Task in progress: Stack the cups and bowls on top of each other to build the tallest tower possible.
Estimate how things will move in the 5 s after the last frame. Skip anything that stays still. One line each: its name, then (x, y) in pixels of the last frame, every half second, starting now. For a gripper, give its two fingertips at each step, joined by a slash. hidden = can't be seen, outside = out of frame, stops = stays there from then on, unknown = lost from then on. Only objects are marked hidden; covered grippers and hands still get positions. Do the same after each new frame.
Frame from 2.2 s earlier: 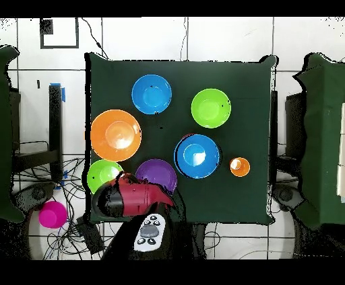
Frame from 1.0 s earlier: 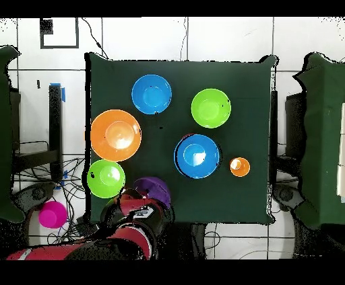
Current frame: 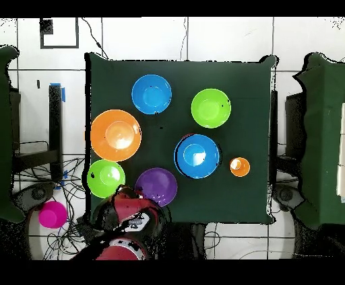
purple bowl: (156, 187) (142, 198) (129, 210) (119, 215) hidden hidden (141, 149) (136, 154) (140, 162) (145, 169) (153, 166)
gripper: (138, 186)/(139, 187) (123, 187)/(123, 187) (107, 201)/(107, 201) (95, 205)/(95, 205) (103, 180)/(103, 180) (121, 145)/(121, 145) (119, 134)/(119, 134) (118, 141)/(118, 141) (117, 153)/(117, 153) (122, 154)/(122, 154) (131, 149)/(131, 149)

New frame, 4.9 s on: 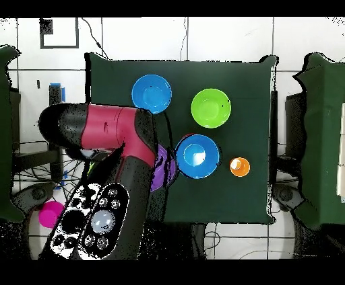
purple bowl: (151, 167) (159, 162) (165, 158) (173, 159) (190, 157) (201, 156) hidden (190, 149) (190, 149) (193, 150) (192, 150)
gripper: (129, 151)/(129, 151) (135, 144)/(135, 144) (143, 141)/(143, 141) (150, 141)/(150, 141) (168, 137)/(168, 137) (186, 136)/(186, 136) (187, 137)/(187, 137) (180, 132)/(180, 132) (181, 131)/(181, 131) (185, 133)/(185, 133) (184, 132)/(184, 132)

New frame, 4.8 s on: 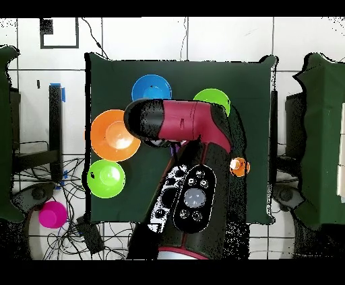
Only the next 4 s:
purple bowl: (193, 150) (191, 150) (189, 151) (186, 152) (185, 152) (189, 157) (191, 158) (191, 155) hidden
gripper: (185, 133)/(185, 133) (181, 132)/(181, 132) (179, 132)/(179, 132) (175, 136)/(175, 136) (172, 137)/(172, 137) (178, 144)/(178, 144) (182, 145)/(182, 145) (182, 141)/(182, 141) (177, 139)/(177, 139)

